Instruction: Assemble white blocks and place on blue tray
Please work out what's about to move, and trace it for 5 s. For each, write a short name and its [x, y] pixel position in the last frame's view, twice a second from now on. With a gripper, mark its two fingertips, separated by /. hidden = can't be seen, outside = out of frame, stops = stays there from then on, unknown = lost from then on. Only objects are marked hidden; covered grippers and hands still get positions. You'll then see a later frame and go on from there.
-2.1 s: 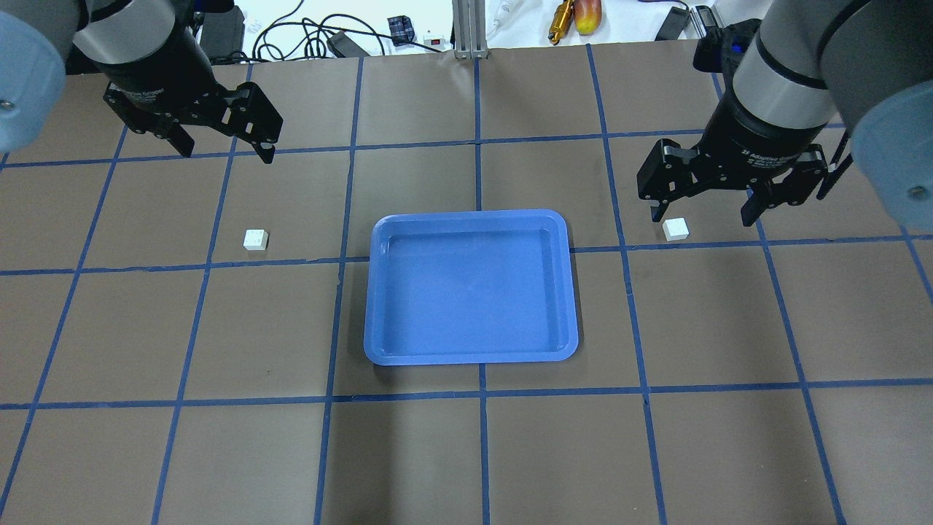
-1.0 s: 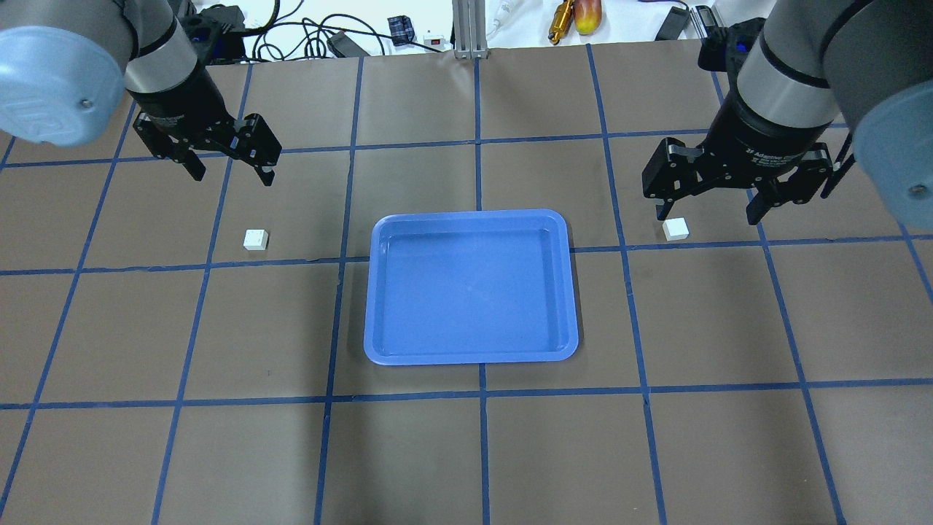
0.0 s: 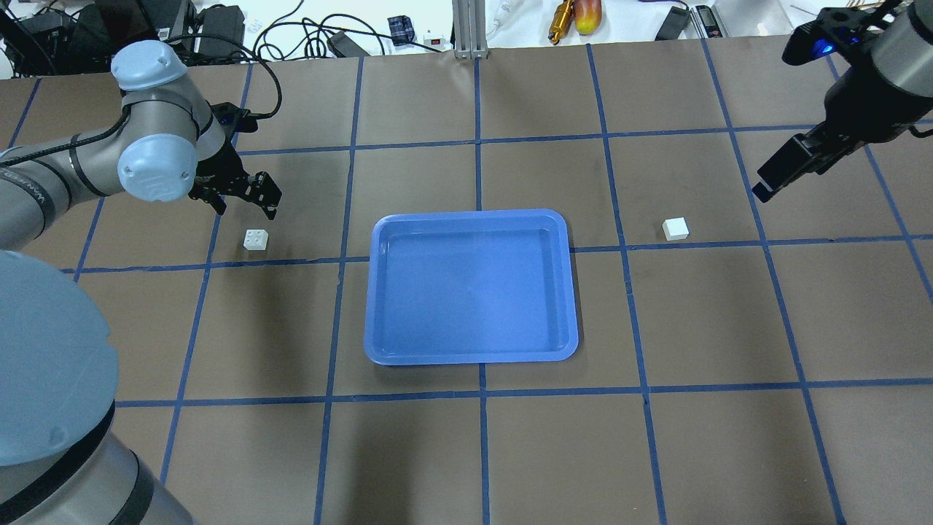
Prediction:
small white block: [255, 239] [255, 239] [255, 239] [256, 238] [273, 224] [356, 226] [409, 241] [434, 260] [459, 279] [471, 289] [471, 289]
small white block: [675, 229] [675, 229] [675, 229] [675, 229] [675, 229] [675, 229] [675, 229] [675, 229] [675, 229] [661, 224] [635, 214]
robot's left gripper: [227, 214]/[273, 218] [235, 229]/[279, 234] [241, 235]/[277, 239] [252, 238]/[270, 239] [263, 223]/[281, 224] [341, 218]/[360, 216] [436, 254]/[456, 251] [463, 274]/[483, 272] [462, 284]/[482, 282] [450, 284]/[489, 281] [423, 258]/[468, 248]
robot's right gripper: [761, 196]/[811, 170] [771, 199]/[792, 161] [760, 210]/[757, 165] [736, 222]/[724, 177] [716, 238]/[700, 194] [699, 246]/[683, 204] [691, 247]/[676, 207] [686, 245]/[674, 211] [682, 241]/[674, 218] [681, 237]/[675, 221] [666, 225]/[661, 209]

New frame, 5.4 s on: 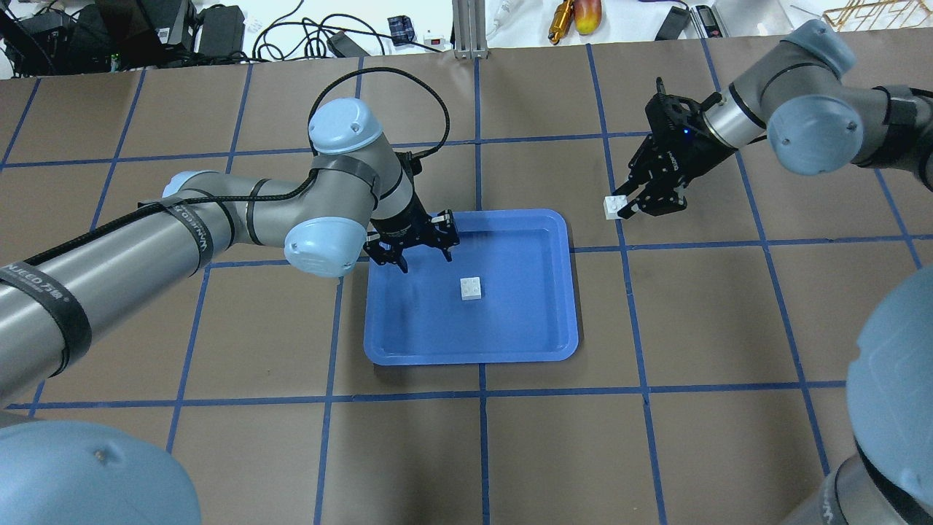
small white block: [615, 207] [552, 223] [519, 251] [508, 274] [504, 279] [498, 285] stops
robot's left gripper: [409, 268]/[451, 256] [430, 281]/[439, 278] [441, 280]/[441, 280] [451, 280]/[451, 280] [451, 283]/[452, 283] [451, 285]/[452, 285] [452, 286]/[452, 286] [452, 286]/[452, 286] stops
robot's right gripper: [621, 216]/[617, 199] [553, 230]/[549, 214] [517, 267]/[516, 250] [509, 284]/[509, 266] [500, 290]/[500, 273] [498, 293]/[498, 276] [490, 299]/[490, 283] [488, 300]/[488, 281] [488, 299]/[497, 262] [515, 264]/[546, 234] [584, 194]/[636, 184]

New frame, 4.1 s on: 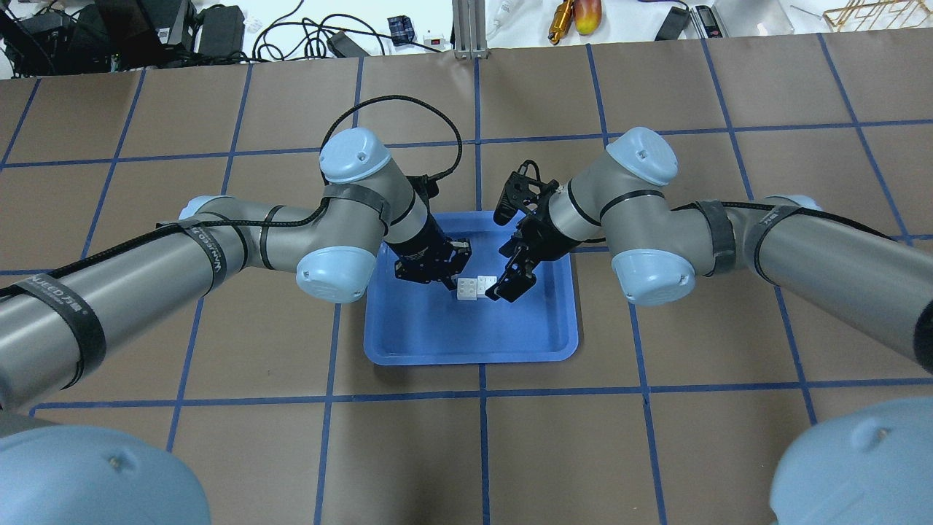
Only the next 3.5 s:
robot's left gripper: [453, 286]/[454, 286] [457, 288]/[458, 288] [459, 288]/[459, 288] [459, 275]/[459, 275] [431, 231]/[431, 231] [344, 195]/[344, 195] [246, 146]/[271, 145] [198, 137]/[274, 136]
robot's right gripper: [490, 294]/[503, 256] [526, 251]/[562, 225] [598, 181]/[654, 175] [635, 159]/[710, 169] [653, 163]/[731, 171] [669, 158]/[751, 167] [672, 156]/[756, 168] [678, 156]/[765, 168]

